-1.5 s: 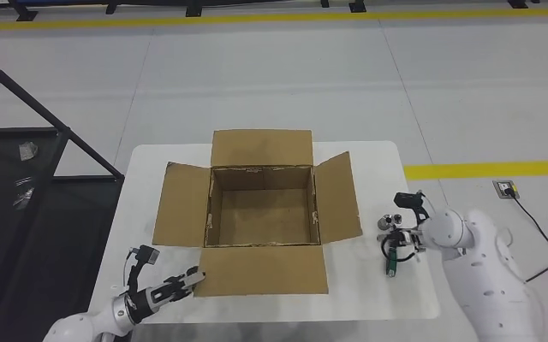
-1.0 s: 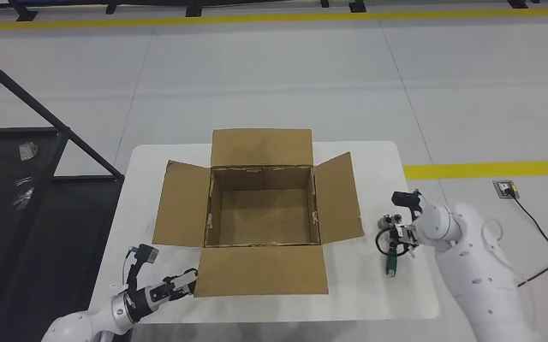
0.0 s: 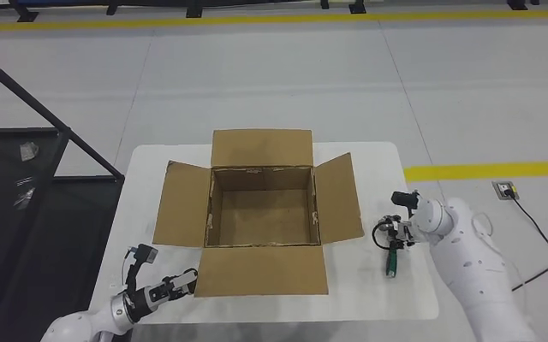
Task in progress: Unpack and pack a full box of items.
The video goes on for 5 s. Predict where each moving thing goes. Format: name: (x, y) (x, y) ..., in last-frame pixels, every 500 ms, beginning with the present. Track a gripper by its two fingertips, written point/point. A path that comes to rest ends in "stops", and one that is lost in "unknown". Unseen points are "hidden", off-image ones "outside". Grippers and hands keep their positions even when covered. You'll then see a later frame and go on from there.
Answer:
brown cardboard box: (261, 211) (261, 211) (261, 211) (261, 212) (258, 220) (258, 225) stops
green-handled ratchet wrench: (393, 246) (409, 200) (424, 154) (337, 155) (282, 185) (270, 207) (267, 221) stops
robot's left gripper: (199, 276)/(193, 274) (200, 277)/(195, 274) (202, 280)/(199, 279) (214, 283)/(213, 283) (208, 293)/(208, 293) (205, 303)/(205, 303) (202, 304)/(198, 303) (201, 303)/(198, 301) (196, 296)/(193, 294) (193, 293)/(191, 291) (190, 293)/(187, 291)
robot's right gripper: (387, 239)/(396, 241) (404, 216)/(405, 217) (432, 148)/(434, 148) (329, 143)/(331, 142) (270, 178)/(271, 177) (255, 204)/(256, 202) (258, 213)/(259, 212) (251, 220)/(264, 205) (250, 216)/(262, 201) (244, 224)/(254, 204) (297, 210)/(332, 176)

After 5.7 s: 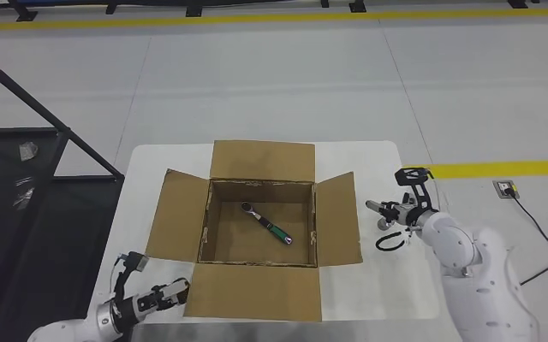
brown cardboard box: (259, 227) (259, 227) (259, 227) (254, 227) (251, 227) (249, 227) (248, 227) (249, 227) (254, 226) (263, 225) (269, 224)
silver metal socket: (385, 222) (385, 222) (385, 222) (385, 222) (385, 222) (385, 222) (385, 222) (388, 213) (385, 189) (346, 186) (275, 216)
robot's left gripper: (190, 287)/(184, 284) (161, 273)/(159, 274) (155, 253)/(155, 251) (154, 244)/(154, 244) (145, 242)/(145, 242) (145, 243)/(145, 243) (147, 244)/(147, 244) (147, 244)/(147, 244) (153, 243)/(153, 243) (166, 244)/(166, 244) (173, 246)/(173, 246)
robot's right gripper: (364, 204)/(405, 200) (370, 201)/(411, 198) (369, 201)/(410, 197) (373, 207)/(413, 204) (380, 212)/(424, 215) (368, 219)/(410, 219) (364, 221)/(404, 220) (376, 216)/(389, 217) (396, 173)/(405, 173) (314, 190)/(323, 183) (259, 215)/(265, 208)

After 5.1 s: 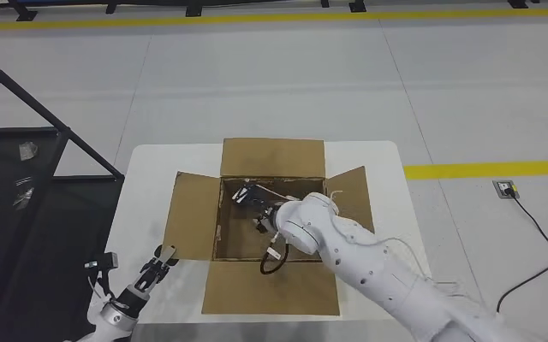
robot's left gripper: (174, 246)/(174, 246) (173, 247)/(173, 247) (171, 247)/(171, 247) (166, 241)/(166, 241) (167, 244)/(171, 244) (179, 243)/(187, 252) (204, 238)/(220, 248) (223, 244)/(244, 257) (229, 246)/(252, 255) (222, 237)/(235, 243) (163, 238)/(149, 236)
robot's right gripper: (256, 219)/(262, 212) (258, 229)/(263, 222) (251, 239)/(271, 215) (233, 224)/(262, 193) (238, 226)/(266, 193) (276, 213)/(296, 180) (317, 219)/(328, 182) (371, 209)/(373, 191) (348, 231)/(343, 208) (296, 246)/(293, 214) (267, 233)/(273, 217)

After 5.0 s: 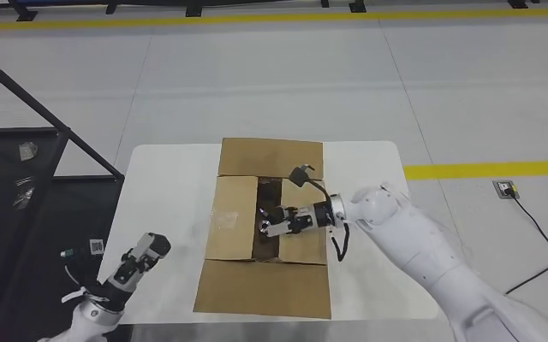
clear tape strip: (223, 220) (223, 220) (223, 220) (223, 220) (222, 219) (217, 219) (213, 218) (211, 218) (210, 216) (207, 216) (199, 216)
robot's left gripper: (163, 238)/(149, 236) (151, 243)/(121, 231) (164, 244)/(139, 223) (198, 243)/(181, 215) (206, 231)/(186, 205) (194, 220)/(175, 203) (182, 215)/(166, 202) (181, 211)/(176, 207) (176, 210)/(176, 209) (173, 212)/(173, 211) (165, 213)/(165, 212)
robot's right gripper: (267, 233)/(273, 217) (257, 224)/(266, 215) (246, 213)/(259, 215) (243, 218)/(258, 221) (242, 218)/(257, 221) (240, 218)/(255, 221) (241, 217)/(256, 221) (242, 217)/(256, 221) (242, 213)/(256, 220) (242, 218)/(243, 218) (243, 216)/(244, 216)

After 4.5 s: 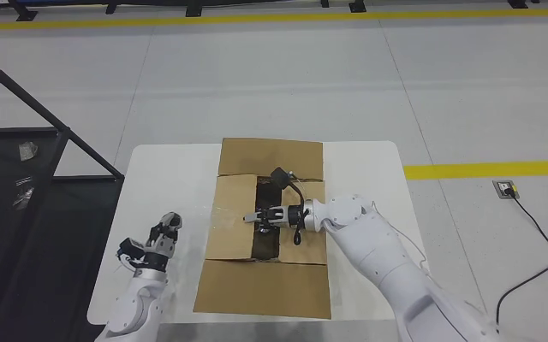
clear tape strip: (207, 216) (199, 216) (195, 216) (192, 216) (187, 215) (187, 215) (189, 215) (190, 215) (189, 215) (186, 216) (182, 217)
robot's left gripper: (173, 212)/(173, 211) (165, 213)/(165, 212) (150, 218)/(150, 217) (154, 219)/(151, 218) (167, 230)/(140, 215) (167, 235)/(139, 218) (168, 233)/(142, 216) (171, 233)/(146, 216) (171, 234)/(145, 217) (170, 235)/(142, 219) (164, 238)/(133, 221)
robot's right gripper: (242, 218)/(243, 218) (243, 216)/(244, 216) (244, 215)/(244, 215) (245, 216)/(245, 216) (242, 217)/(244, 218) (241, 209)/(254, 213) (243, 198)/(268, 192) (229, 220)/(247, 205) (192, 220)/(214, 214) (190, 215)/(217, 216) (193, 215)/(221, 217)

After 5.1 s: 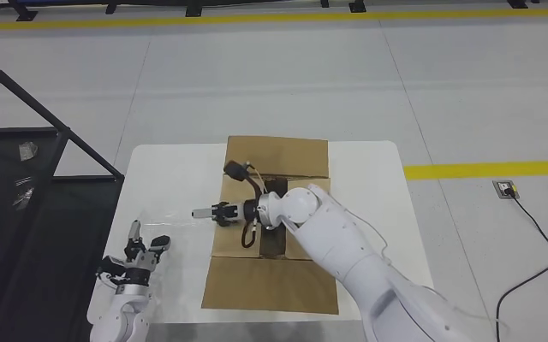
brown cardboard box: (274, 222) (274, 222) (274, 222) (274, 222) (274, 222) (274, 222) (274, 222) (274, 212) (274, 207) stops
robot's left gripper: (165, 238)/(133, 222) (170, 238)/(140, 221) (170, 238)/(139, 220) (173, 235)/(144, 217) (170, 236)/(140, 217) (172, 233)/(141, 215) (171, 232)/(140, 214) (169, 235)/(138, 217) stops
robot's right gripper: (192, 213)/(219, 215) (215, 194)/(232, 189) (268, 179)/(275, 173) (279, 233)/(281, 213) (291, 243)/(287, 225) (350, 278)/(337, 265) (338, 296)/(339, 288) (323, 300)/(318, 284) (330, 253)/(312, 253) (315, 203)/(303, 210) (298, 190)/(295, 201)

